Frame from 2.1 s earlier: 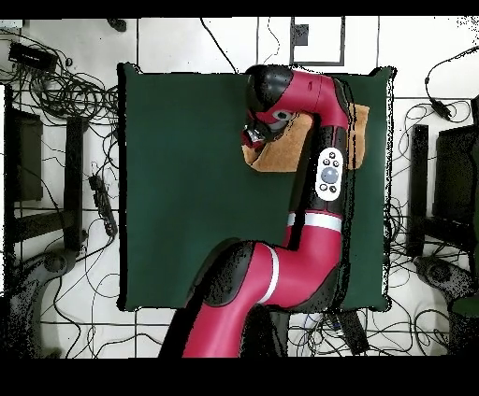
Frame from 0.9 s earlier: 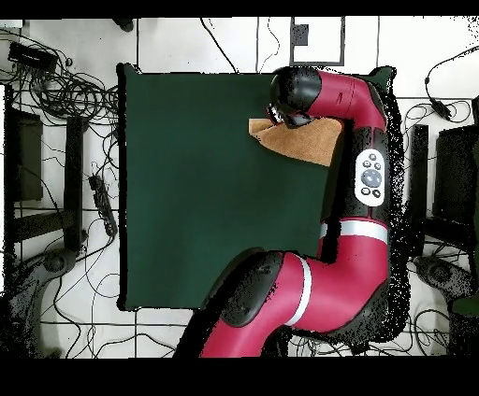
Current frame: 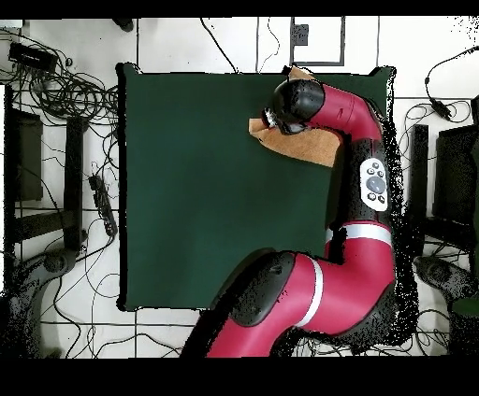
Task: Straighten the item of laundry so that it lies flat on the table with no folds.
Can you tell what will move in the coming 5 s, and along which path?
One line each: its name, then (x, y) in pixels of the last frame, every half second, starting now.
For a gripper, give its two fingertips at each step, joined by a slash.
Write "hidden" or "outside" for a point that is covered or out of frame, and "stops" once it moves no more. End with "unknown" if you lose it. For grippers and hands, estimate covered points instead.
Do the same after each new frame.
gripper: (269, 119)/(281, 114) (267, 119)/(280, 113) (265, 118)/(278, 113) (263, 120)/(276, 116) (256, 129)/(268, 124) (256, 129)/(268, 124) (256, 124)/(268, 118) (256, 125)/(268, 118) (260, 123)/(267, 119) (265, 120)/(265, 120) (265, 120)/(265, 120)

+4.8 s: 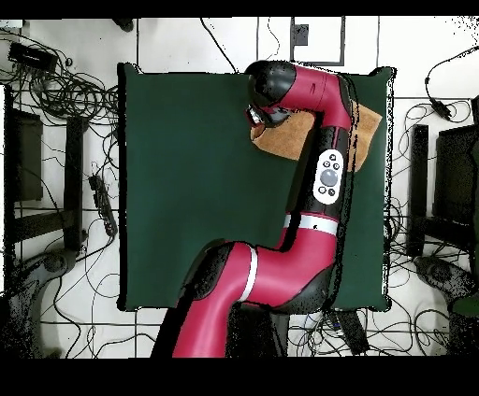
tan towel: (314, 124) (314, 124) (314, 124) (303, 140) (292, 159) (290, 169) (290, 171) (291, 172) (293, 175) (293, 173) (297, 158)
gripper: (265, 120)/(265, 120) (265, 121)/(265, 121) (265, 122)/(265, 122) (255, 152)/(255, 152) (245, 193)/(245, 193) (253, 209)/(253, 209) (259, 212)/(259, 212) (258, 210)/(258, 210) (257, 212)/(269, 212) (256, 211)/(268, 211) (253, 184)/(264, 182)

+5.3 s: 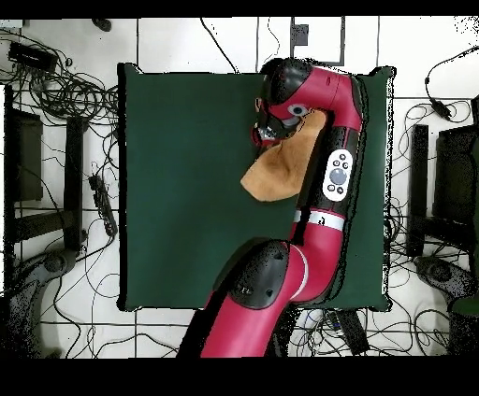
tan towel: (302, 144) (310, 117) stops
gripper: (260, 152)/(272, 147) (270, 94)/(283, 88) (267, 62)/(281, 55) (265, 66)/(279, 60) (260, 84)/(273, 76) (251, 94)/(263, 86) (269, 111)/(269, 111) (282, 115)/(282, 115) (278, 99)/(278, 99) (270, 54)/(270, 54) (272, 50)/(272, 50)

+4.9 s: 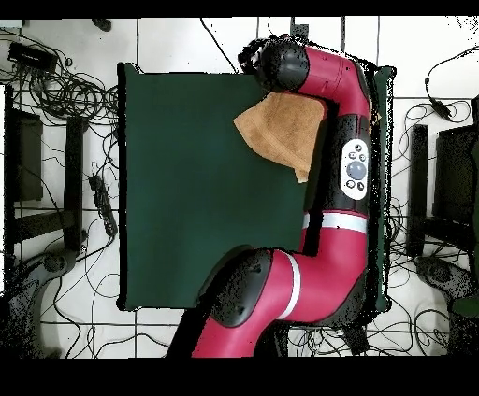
gripper: (270, 49)/(270, 49) (286, 68)/(286, 68) (284, 89)/(284, 89) (279, 102)/(279, 102) (274, 104)/(274, 104) (264, 98)/(264, 98) (263, 98)/(263, 98) (260, 110)/(260, 110) (257, 122)/(257, 122) (255, 129)/(255, 129) (257, 125)/(257, 125)

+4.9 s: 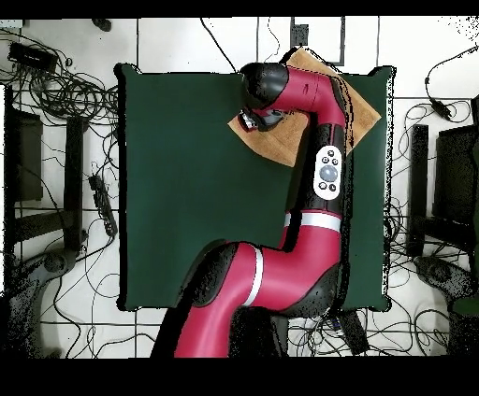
tan towel: (305, 117) (305, 115) (305, 115) (304, 116) (296, 118) (292, 117) stops
gripper: (257, 126)/(257, 126) (256, 120)/(256, 120) (256, 120)/(256, 120) (254, 119)/(254, 119) (237, 119)/(237, 119) (213, 126)/(213, 126) (183, 129)/(183, 129) (171, 128)/(171, 128) (187, 131)/(187, 131) (217, 122)/(217, 122) (234, 115)/(234, 115)

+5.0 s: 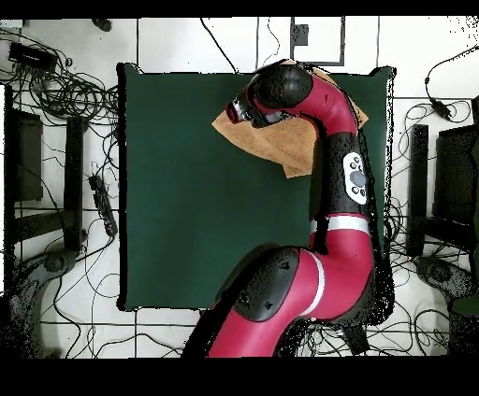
tan towel: (292, 117) (292, 117) (292, 117) (292, 117) (292, 117) (291, 115) (290, 111) (287, 104) stops
gripper: (234, 115)/(234, 115) (238, 121)/(238, 121) (238, 120)/(238, 120) (238, 118)/(238, 118) (237, 117)/(237, 117) (237, 112)/(237, 112) (237, 94)/(237, 94) (236, 81)/(236, 81) (237, 77)/(237, 77) (237, 78)/(237, 78) (238, 84)/(238, 84)

